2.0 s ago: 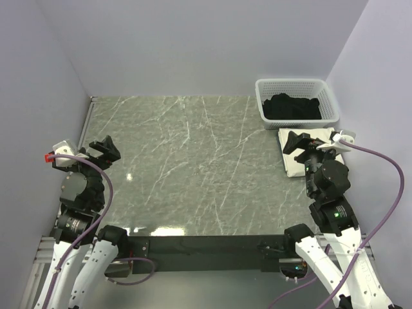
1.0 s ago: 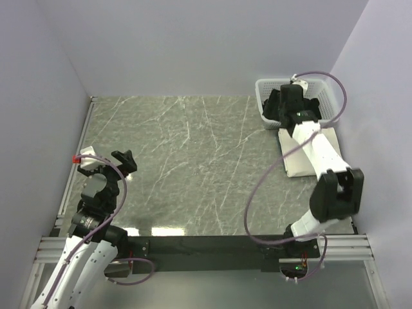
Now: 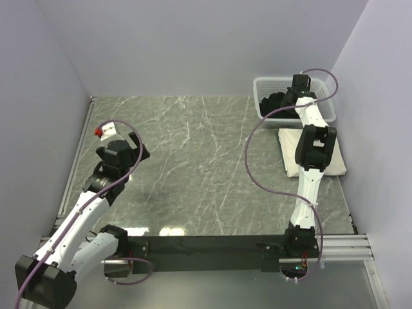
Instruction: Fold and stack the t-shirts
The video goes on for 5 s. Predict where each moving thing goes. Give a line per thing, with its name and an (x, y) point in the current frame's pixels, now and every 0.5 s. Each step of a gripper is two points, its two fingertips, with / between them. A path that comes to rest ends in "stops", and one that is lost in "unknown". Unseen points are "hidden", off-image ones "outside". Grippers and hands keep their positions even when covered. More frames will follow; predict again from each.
black t-shirt: (287, 106) (268, 101) (202, 108) (165, 170) (165, 179) stops
robot's left gripper: (123, 155)/(144, 145) (122, 155)/(142, 145) (116, 153)/(136, 143) (119, 158)/(140, 149) (148, 166)/(167, 161) (171, 142)/(184, 138) (182, 142)/(191, 139) (185, 144)/(193, 142) (194, 139)/(194, 139) (185, 115)/(185, 115) (176, 115)/(176, 115)
robot's right gripper: (282, 107)/(284, 108) (274, 73)/(275, 73) (210, 59)/(211, 58) (198, 107)/(211, 106) (213, 140)/(225, 141) (216, 152)/(227, 152) (218, 161)/(229, 161) (216, 162)/(227, 162) (210, 166)/(221, 166) (194, 178)/(204, 178) (171, 175)/(181, 173)

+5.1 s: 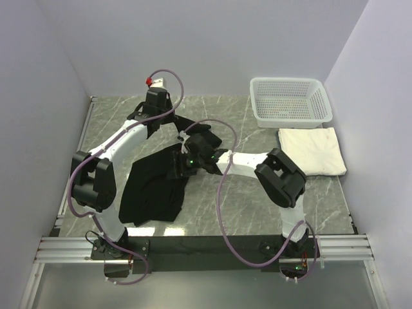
black t-shirt: (165, 176) (180, 166) (199, 109) (193, 154) (191, 162) (191, 165) (191, 165) (193, 162) (197, 142) (195, 121) (197, 140)
robot's left gripper: (174, 114)/(174, 114) (150, 108)/(150, 108) (124, 45)/(124, 45) (125, 141)/(125, 141) (119, 165)/(119, 165) (120, 165)/(120, 165) (121, 165)/(121, 165) (122, 164)/(122, 164) (111, 107)/(111, 107) (114, 117)/(114, 117) (137, 181)/(137, 181)
robot's right gripper: (167, 178)/(177, 176) (209, 153)/(209, 153) (233, 77)/(233, 77) (221, 155)/(229, 150) (239, 154)/(248, 157) (217, 158)/(226, 160) (216, 157)/(226, 158) (221, 162)/(221, 162) (240, 84)/(240, 84) (273, 107)/(273, 107) (257, 178)/(266, 184)

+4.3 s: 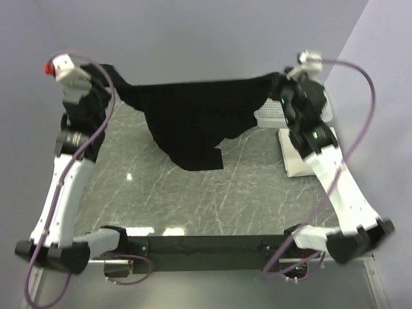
black t-shirt: (194, 114) (197, 134) (199, 153) (199, 159) (199, 159) (187, 146) (170, 128) (153, 110) (155, 126) (176, 169) (182, 171)
robot's left gripper: (98, 80)/(98, 80) (133, 175)/(133, 175) (141, 181)/(141, 181) (134, 177)/(134, 177) (129, 173)/(129, 173) (125, 162)/(125, 162) (88, 63)/(88, 63) outside (57, 9)/(57, 9) (146, 103)/(146, 103) (151, 88)/(151, 88)
robot's right gripper: (274, 76)/(274, 76) (261, 174)/(265, 176) (254, 184)/(265, 194) (252, 185)/(261, 195) (251, 185)/(256, 191) (255, 159)/(255, 159) (270, 68)/(270, 68) (313, 46)/(313, 46) (284, 62)/(284, 62) (250, 128)/(250, 128) (251, 109)/(251, 109)

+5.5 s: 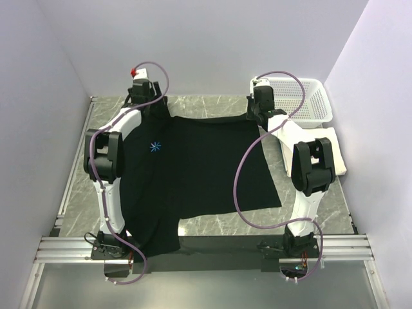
black t-shirt: (182, 172) (182, 172) (182, 174) (182, 185) stops
robot's left gripper: (144, 102)/(160, 98) (121, 133)/(135, 126) (127, 161)/(131, 159) (132, 175)/(141, 168) (136, 132)/(145, 127) (146, 128)/(154, 124) (149, 129)/(149, 129) (144, 116)/(160, 116) (131, 123)/(141, 117) (136, 130)/(143, 126) (138, 125)/(146, 120)
robot's right gripper: (251, 111)/(251, 111) (249, 116)/(249, 116) (252, 134)/(252, 134) (265, 153)/(265, 153) (262, 153)/(262, 153) stops

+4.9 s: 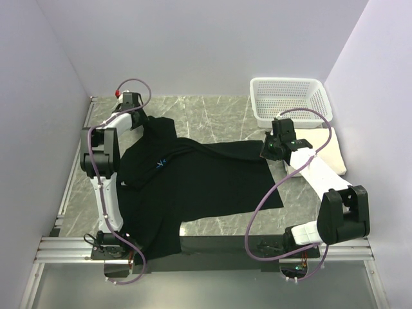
black t-shirt: (182, 185) (182, 185) (182, 185) (180, 182) (180, 173) (180, 170) (178, 168) (178, 170) (180, 170) (181, 175) (182, 185)
robot's left gripper: (137, 125)/(145, 121) (144, 124)/(152, 121) (148, 121)/(148, 121) (134, 113)/(134, 113) (125, 84)/(125, 84) (123, 85)/(123, 85) (116, 82)/(116, 82) (117, 96)/(117, 96) (118, 97)/(118, 97) (119, 118)/(119, 118) (128, 149)/(128, 149)
robot's right gripper: (261, 155)/(261, 155) (261, 155)/(261, 155) (261, 155)/(261, 155) (261, 138)/(261, 138) (256, 118)/(256, 118) (253, 109)/(253, 109) (253, 108)/(253, 108) (256, 109)/(256, 109) (257, 101)/(257, 101) (258, 109)/(258, 109) (257, 125)/(257, 125)

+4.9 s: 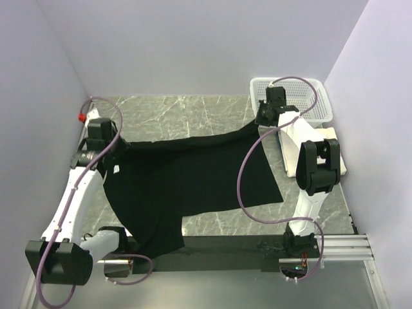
black t-shirt: (182, 185) (182, 186) (182, 186) (182, 186) (182, 186) (182, 186) (178, 186) (172, 183) stops
robot's left gripper: (126, 144)/(126, 144) (135, 173)/(136, 173) (117, 175)/(132, 159) (116, 163)/(125, 154) (113, 159)/(121, 151) (112, 154)/(117, 150) (105, 155)/(105, 155) (102, 147)/(103, 146) (96, 141)/(111, 128) (144, 158)/(160, 150) (172, 160)/(184, 148)
robot's right gripper: (257, 122)/(257, 122) (259, 137)/(259, 137) (256, 137)/(265, 141) (251, 138)/(259, 142) (248, 139)/(256, 143) (247, 142)/(255, 145) (243, 146)/(251, 150) (243, 145)/(251, 149) (225, 142)/(233, 143) (199, 150)/(207, 148) (219, 151)/(230, 153)

